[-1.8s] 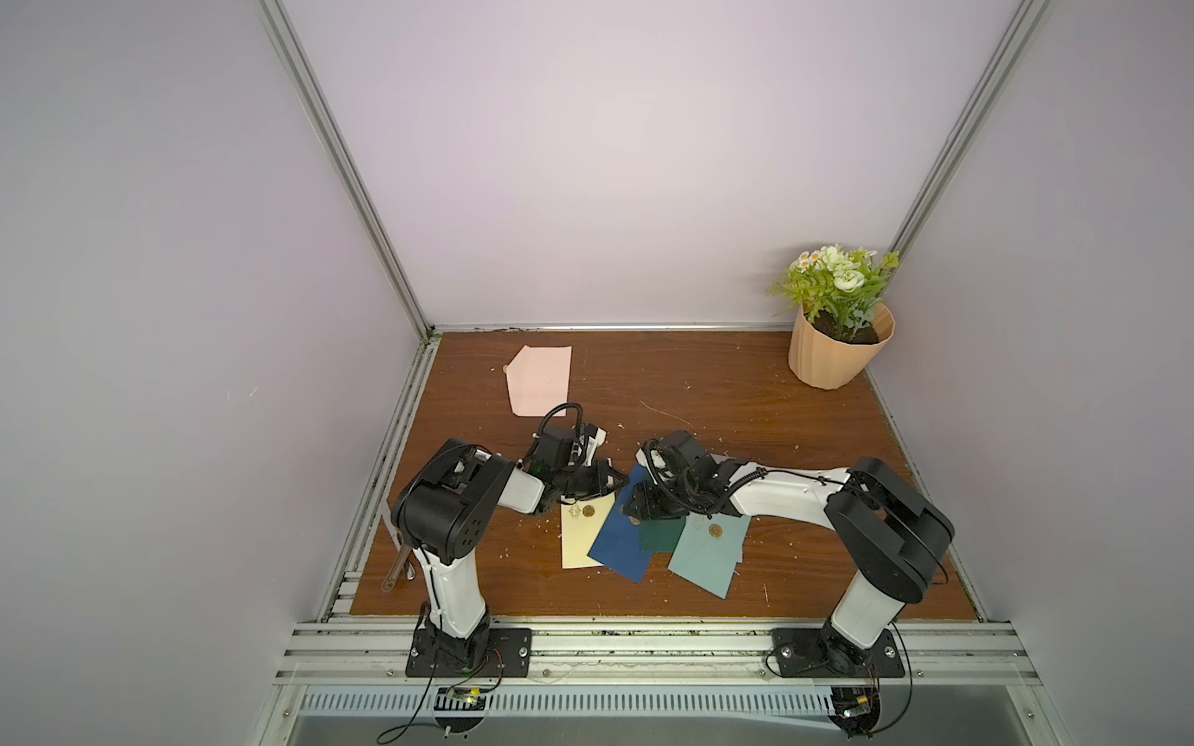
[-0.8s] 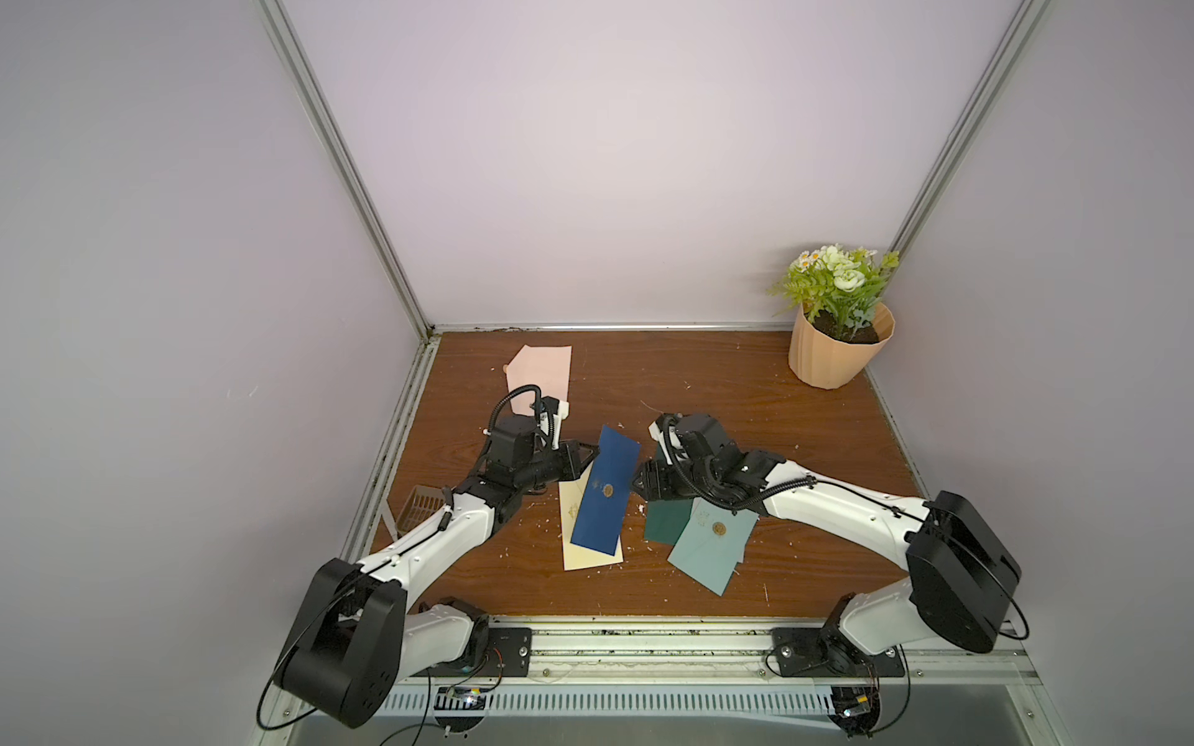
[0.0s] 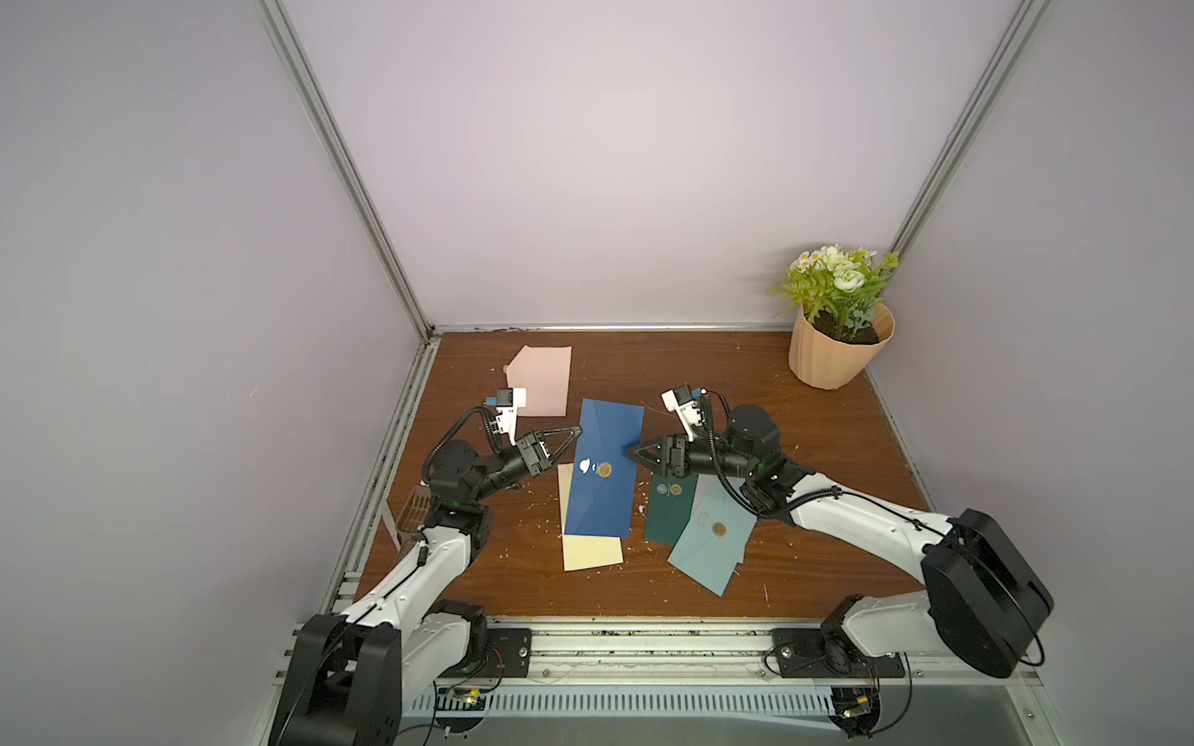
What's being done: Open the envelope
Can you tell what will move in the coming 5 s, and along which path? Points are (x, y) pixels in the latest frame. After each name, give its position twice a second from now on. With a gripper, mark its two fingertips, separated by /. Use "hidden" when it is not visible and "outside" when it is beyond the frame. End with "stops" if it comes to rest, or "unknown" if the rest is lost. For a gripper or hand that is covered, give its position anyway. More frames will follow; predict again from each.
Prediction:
dark blue envelope: (604, 468) (611, 471) (618, 473) (612, 460) (604, 454) (597, 450) (606, 442) (616, 425) stops
robot's left gripper: (579, 429)/(579, 429) (582, 429)/(582, 429) (580, 430)/(585, 428) (544, 411)/(566, 410) (539, 427)/(568, 427) (534, 440)/(564, 442) (563, 448)/(602, 456) stops
robot's right gripper: (627, 452)/(635, 450) (623, 440)/(623, 439) (627, 444)/(627, 444) (618, 424)/(618, 424) (610, 418)/(610, 418) (600, 422)/(600, 422) (609, 407)/(609, 407) (618, 392)/(618, 392) stops

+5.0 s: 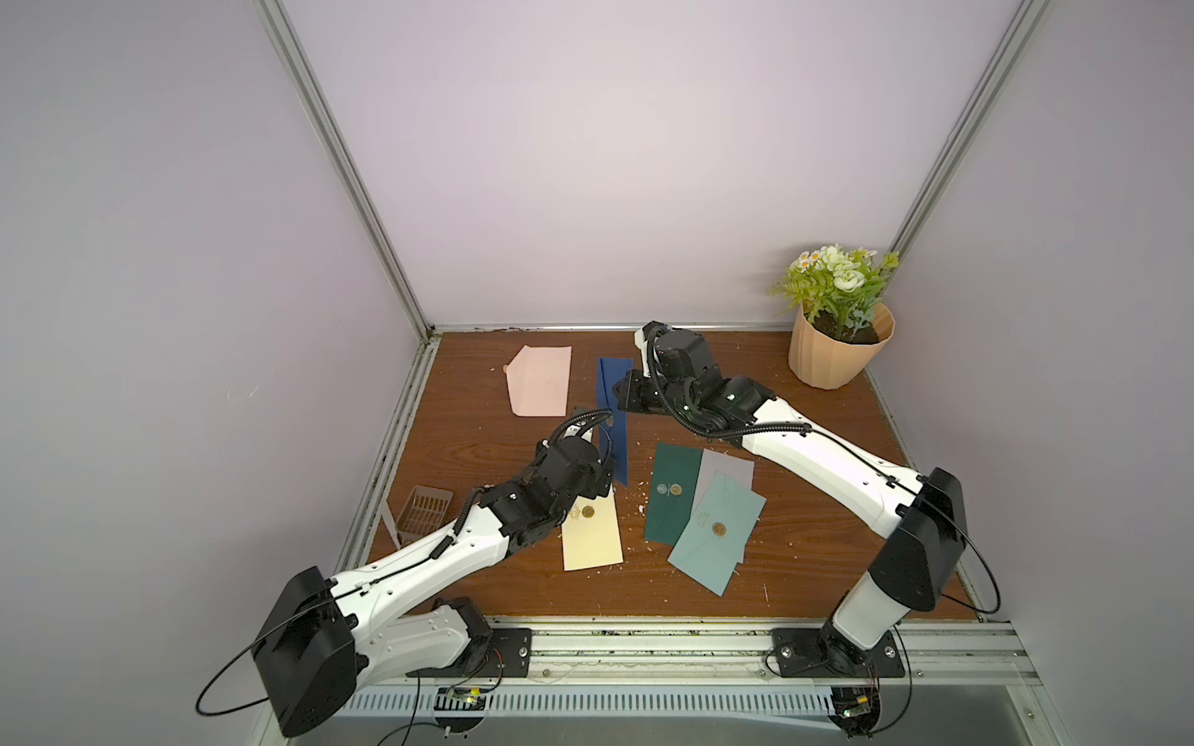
dark blue envelope: (614, 420) (610, 421) (608, 425) (610, 436) (611, 447) (612, 452) (611, 438) (610, 424) (609, 425) (607, 431) (605, 418)
robot's left gripper: (563, 443)/(608, 456) (555, 441)/(602, 453) (550, 440)/(598, 450) (546, 437)/(594, 447) (546, 438)/(593, 447) (540, 434)/(588, 442) (562, 441)/(608, 457) (561, 441)/(607, 457) (554, 442)/(601, 455) stops
robot's right gripper: (611, 387)/(611, 387) (607, 390)/(607, 390) (605, 393)/(605, 393) (604, 394)/(604, 394) (606, 395)/(606, 395) (612, 420)/(612, 420) (608, 393)/(608, 393) (607, 386)/(607, 386) (606, 389)/(606, 389) (604, 397)/(604, 397) (603, 385)/(603, 385)

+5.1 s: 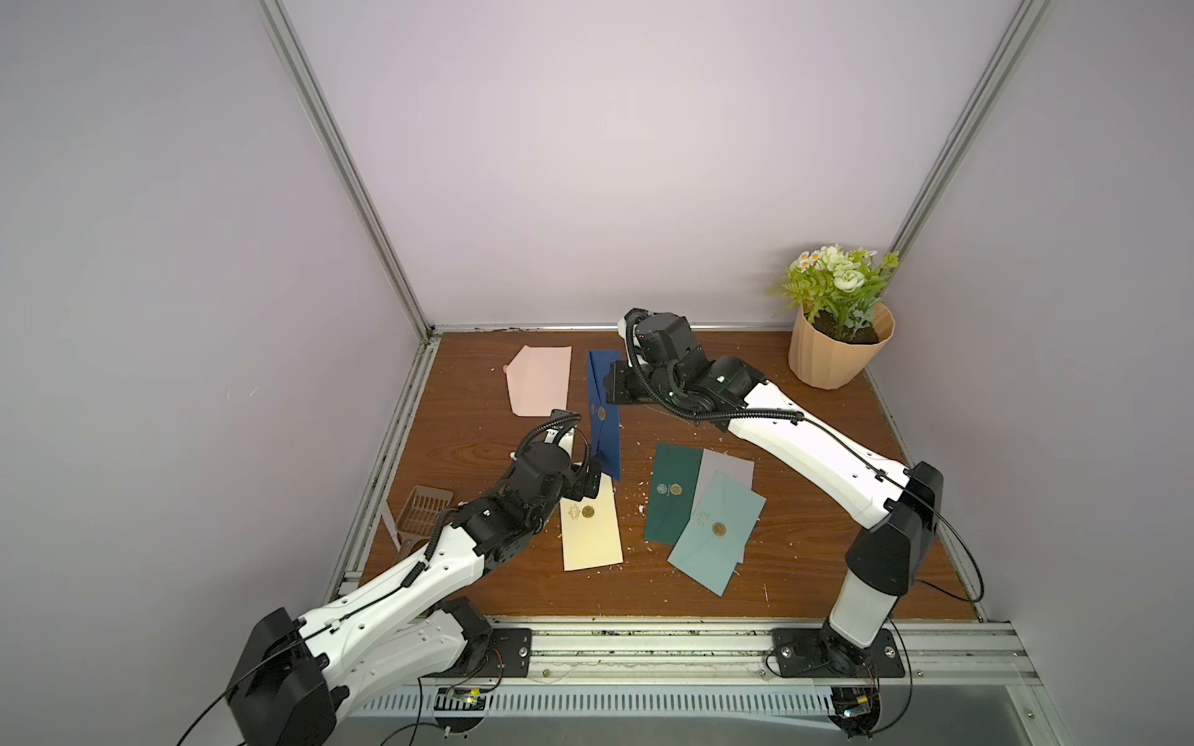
dark blue envelope: (604, 414) (604, 412) (604, 417) (600, 427) (599, 427) (614, 442) stops
robot's left gripper: (551, 441)/(598, 453) (546, 441)/(594, 451) (541, 440)/(589, 449) (538, 437)/(586, 444) (537, 437)/(586, 445) (554, 413)/(602, 417) (556, 419)/(601, 418) stops
robot's right gripper: (601, 379)/(601, 379) (600, 379)/(600, 379) (599, 383)/(599, 383) (595, 394)/(595, 394) (597, 392)/(597, 392) (611, 416)/(611, 416) (606, 415)/(606, 415) stops

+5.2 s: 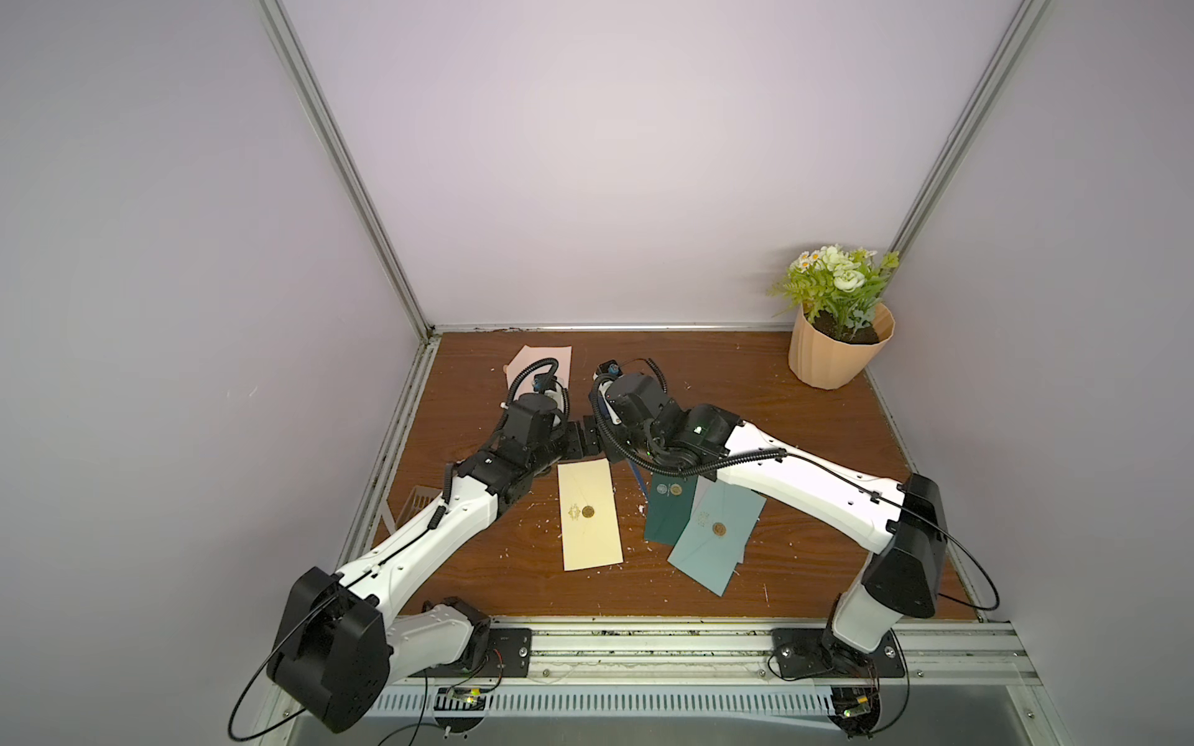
dark blue envelope: (621, 448) (621, 448) (623, 448) (621, 448) (616, 448) (602, 442) (593, 445) (585, 449) (589, 442) (595, 421) (590, 418)
robot's left gripper: (560, 427)/(602, 423) (576, 427)/(609, 423) (584, 427)/(606, 424) (588, 427)/(603, 425) (587, 430)/(600, 428) (579, 435)/(594, 433) (559, 442)/(578, 438) (551, 438)/(576, 433) (533, 437)/(565, 430) (542, 440)/(570, 440) (559, 433)/(568, 435)
robot's right gripper: (603, 422)/(603, 422) (603, 424)/(603, 424) (602, 424)/(602, 424) (602, 424)/(602, 424) (601, 424)/(601, 424) (594, 422)/(594, 422) (581, 427)/(581, 427) (573, 428)/(573, 428) (598, 407)/(598, 407) (611, 385)/(611, 385) (605, 384)/(605, 384)

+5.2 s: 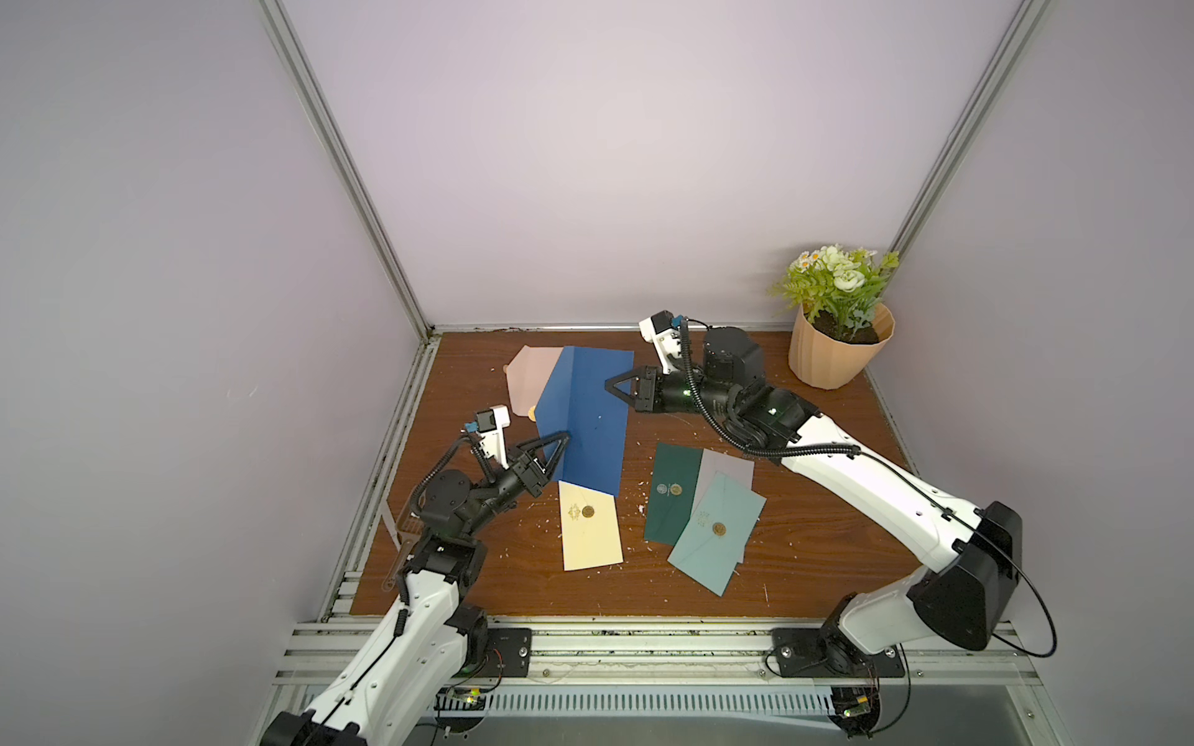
dark blue envelope: (588, 418) (593, 414) (587, 413) (589, 386) (607, 365) (616, 368) (616, 379) stops
robot's left gripper: (562, 433)/(566, 434) (564, 433)/(564, 433) (566, 430)/(566, 430) (566, 401)/(566, 401) (593, 360)/(594, 360) (602, 371)/(603, 371) (599, 381)/(599, 381) (594, 394)/(601, 387) (585, 392)/(596, 384) (578, 419)/(586, 416) (569, 496)/(578, 492)
robot's right gripper: (606, 382)/(606, 382) (608, 382)/(614, 383) (607, 397)/(620, 398) (629, 404)/(645, 405) (657, 438)/(676, 436) (668, 447)/(687, 445) (666, 447)/(685, 445) (663, 448)/(682, 446) (659, 449)/(678, 447) (631, 459)/(648, 456) (600, 443)/(613, 443)

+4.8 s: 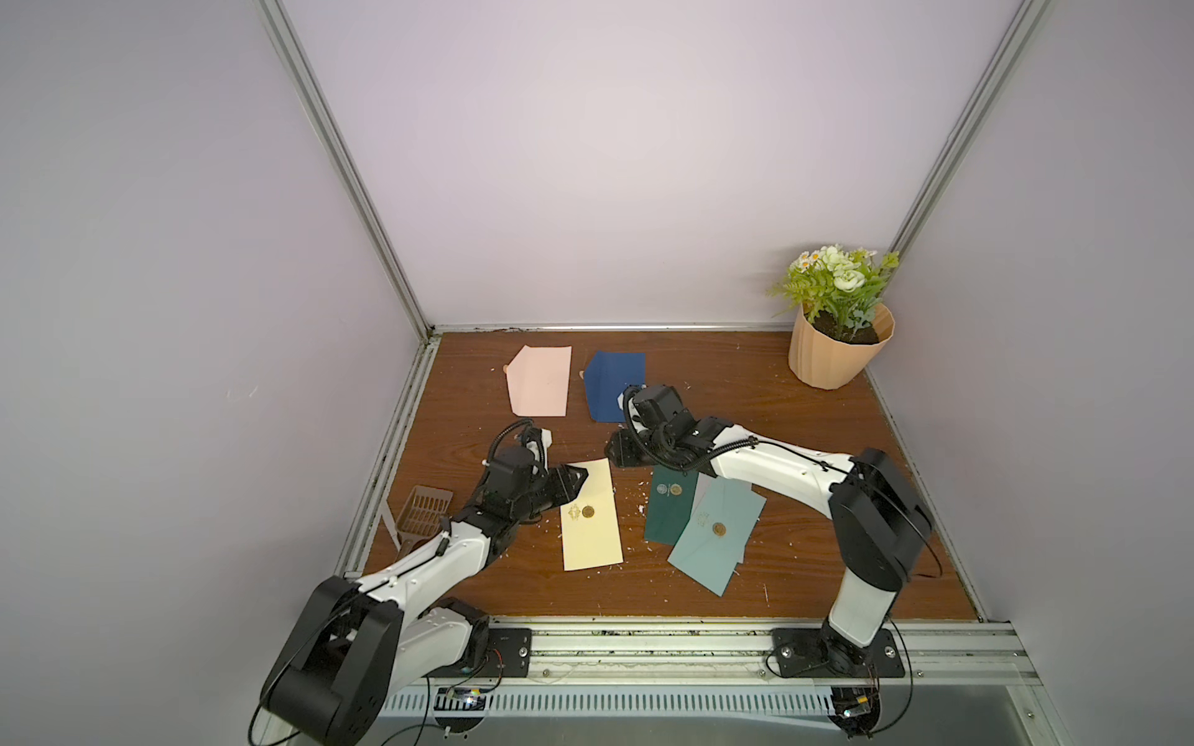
cream envelope: (590, 513) (590, 513) (591, 513) (592, 513) (593, 512) (595, 509) (596, 504) (594, 487) (599, 458) (611, 443) (626, 444)
robot's left gripper: (577, 476)/(586, 472) (567, 515)/(576, 511) (569, 512)/(578, 508) (570, 510)/(579, 507) (570, 510)/(579, 506) (573, 507)/(583, 504) (574, 507)/(584, 503) (561, 495)/(582, 490) (545, 467)/(571, 468) (554, 422)/(583, 425) (580, 408)/(615, 418)
robot's right gripper: (604, 449)/(619, 447) (598, 450)/(609, 451) (599, 451)/(609, 452) (610, 446)/(619, 448) (615, 459)/(621, 462) (607, 465)/(612, 469) (595, 491)/(595, 491) (591, 467)/(591, 467) (595, 437)/(595, 437) (610, 424)/(610, 424) (626, 426)/(626, 426)

